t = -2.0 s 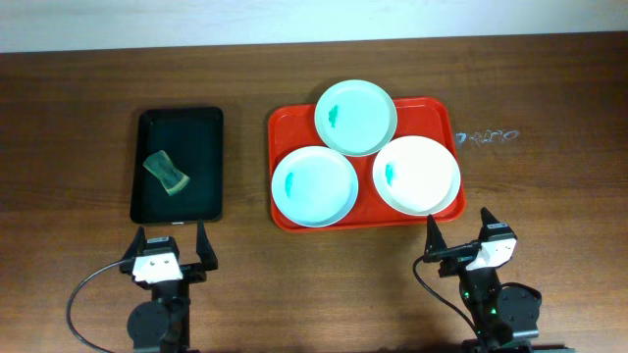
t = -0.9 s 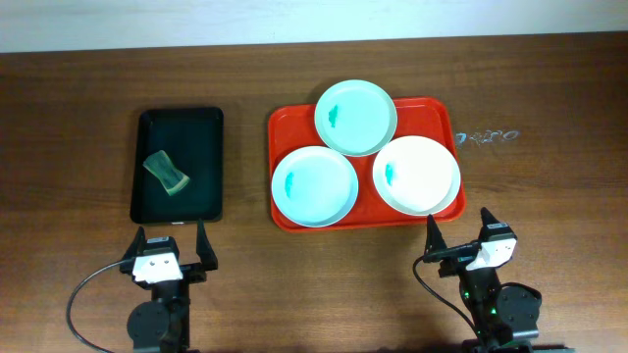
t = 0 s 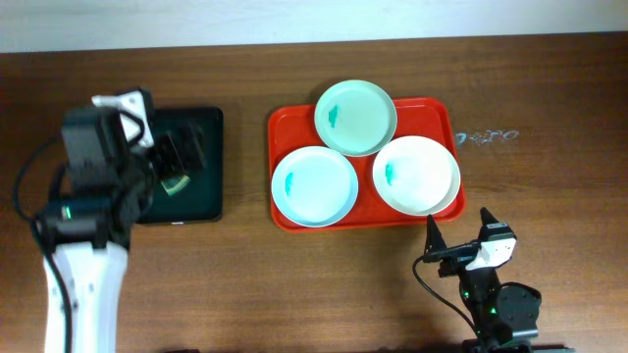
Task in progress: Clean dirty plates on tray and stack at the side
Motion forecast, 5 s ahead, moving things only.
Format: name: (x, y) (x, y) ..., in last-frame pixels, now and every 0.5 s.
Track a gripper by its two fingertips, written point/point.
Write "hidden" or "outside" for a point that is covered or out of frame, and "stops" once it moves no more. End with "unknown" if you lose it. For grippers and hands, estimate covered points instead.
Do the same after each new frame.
green and yellow sponge: (167, 173) (167, 173) (168, 174) (169, 177) (171, 180) (170, 134) (229, 152) (288, 170) (312, 177) stops
robot's left gripper: (148, 142)/(199, 130) (151, 172)/(177, 152) (162, 168)/(166, 165) (176, 179)/(176, 179) (169, 170)/(169, 170) (180, 169)/(180, 169) (306, 179)/(306, 179) (296, 152)/(343, 152) (178, 177)/(229, 159) (180, 179)/(230, 161) (191, 176)/(239, 160)
robot's right gripper: (429, 217)/(479, 211) (429, 217)/(479, 211) (429, 217)/(479, 211) (429, 217)/(479, 211) (429, 217)/(479, 211) (429, 217)/(479, 211) (429, 217)/(479, 211) (430, 217)/(479, 211) (440, 274)/(456, 219) (374, 157)/(399, 160) (346, 178)/(361, 177)

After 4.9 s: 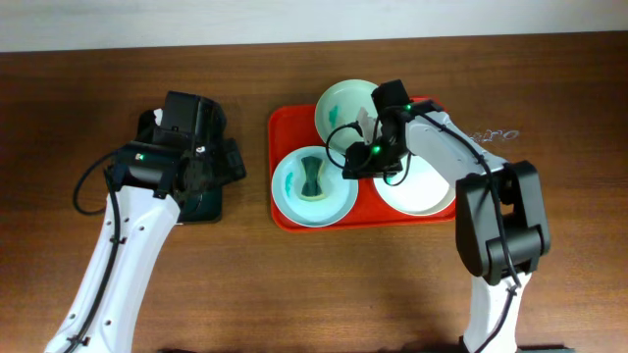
green and yellow sponge: (312, 177) (312, 178) (313, 179) (313, 180) (314, 181) (307, 179) (305, 184) (232, 155) (191, 150) (185, 151) (185, 151)
light blue plate: (314, 186) (315, 186) (316, 186) (317, 186) (316, 186) (318, 186) (320, 186) (340, 163) (345, 124) (457, 124) (513, 128)
robot's left gripper: (182, 179)/(233, 162) (273, 180)/(299, 178) (317, 176)/(325, 176) (305, 179)/(322, 179) (304, 177)/(329, 177) (317, 178)/(317, 178) (318, 185)/(318, 185) (251, 139)/(251, 139) (183, 143)/(183, 143) stops
robot's right gripper: (344, 177)/(362, 176) (352, 180)/(356, 180) (355, 183)/(355, 183) (355, 183)/(355, 183) (350, 184)/(355, 184) (355, 187)/(355, 187) (360, 188)/(361, 188) (379, 156)/(379, 156) (359, 100)/(359, 99) (545, 135)/(546, 135) (441, 81)/(474, 89)

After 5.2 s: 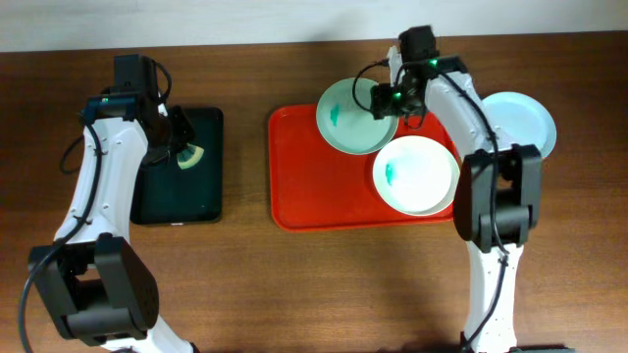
green and yellow sponge: (185, 151) (223, 159) (260, 167) (290, 174) (286, 176) (182, 158) (192, 156) (201, 155) stops
pale green plate: (357, 116) (342, 136) (328, 156) (316, 173) (314, 173) (353, 112) (499, 111) (515, 126) stops
robot's left gripper: (182, 143)/(182, 143) (182, 140)/(182, 140) (293, 156)/(293, 156) (276, 163)/(276, 163) (274, 169)/(274, 169) (178, 151)/(178, 151) (188, 150)/(188, 150) (198, 147)/(198, 147) stops
robot's right gripper: (373, 108)/(401, 106) (369, 137)/(369, 137) (352, 165)/(352, 165) (350, 164)/(350, 164) (350, 164)/(350, 164) (369, 90)/(369, 90) (542, 126)/(542, 126) (493, 107)/(524, 119) (446, 171)/(458, 171) (448, 176)/(456, 176) (435, 159)/(449, 156)

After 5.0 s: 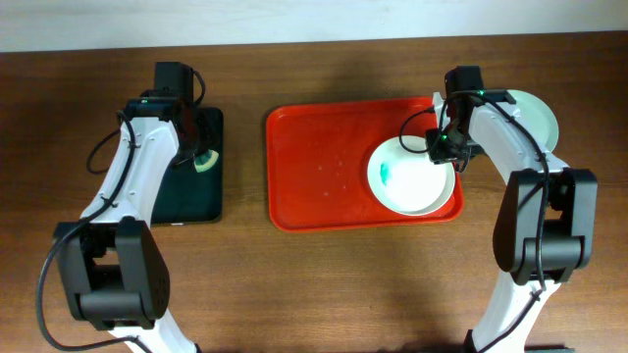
green and yellow sponge: (201, 155) (192, 163) (182, 170) (246, 159) (316, 174) (312, 172) (288, 159) (215, 155) (190, 172) stops
white plate: (411, 176) (379, 176) (347, 176) (332, 176) (332, 176) (329, 176) (327, 175) (330, 172) (364, 159) (436, 140) (508, 121)
robot's left gripper: (198, 147)/(198, 147) (205, 145)/(205, 145) (178, 165)/(178, 165) (237, 142)/(237, 142) (326, 167)/(326, 167) (320, 151)/(320, 151) (297, 151)/(297, 151) (185, 158)/(185, 158) (164, 161)/(202, 139) stops
robot's right gripper: (435, 158)/(448, 156) (420, 179)/(434, 179) (385, 171)/(385, 171) (368, 168)/(368, 168) (367, 168)/(367, 168) (365, 169)/(365, 169) (364, 169)/(364, 169) (364, 168)/(364, 168) (372, 122)/(372, 121) (342, 98)/(342, 98) (542, 137)/(542, 137)

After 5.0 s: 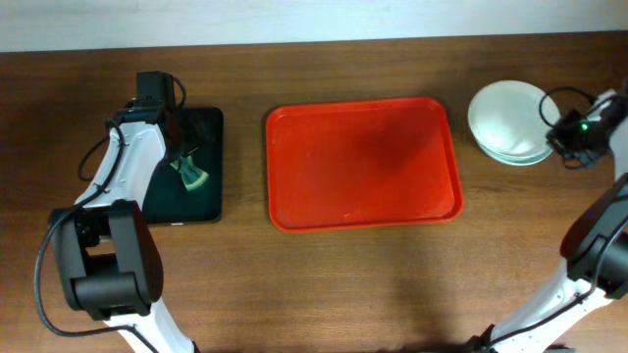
robot's left gripper: (165, 161)/(203, 138) (165, 161)/(203, 137) (165, 161)/(203, 137) (165, 160)/(203, 137) (165, 160)/(203, 137) (165, 160)/(203, 137) (165, 160)/(203, 137) (165, 160)/(203, 137) (126, 136)/(173, 106) (98, 220)/(161, 200) (146, 211)/(203, 211)
robot's right gripper: (548, 142)/(548, 143) (537, 149)/(570, 184) (468, 224)/(517, 248) (440, 264)/(484, 271) (425, 236)/(475, 217) (435, 209)/(485, 202) (430, 217)/(478, 212) stops

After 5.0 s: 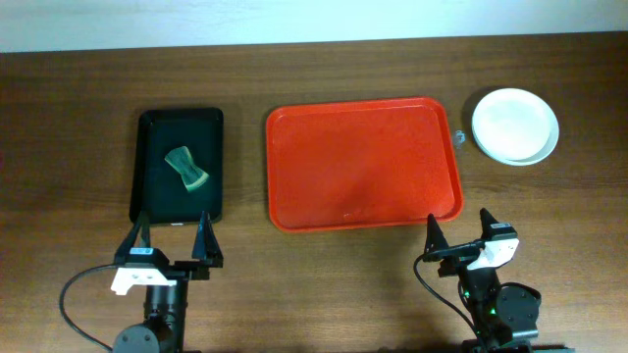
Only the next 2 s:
robot's left gripper: (146, 211)/(203, 211) (156, 225)/(209, 221) stops

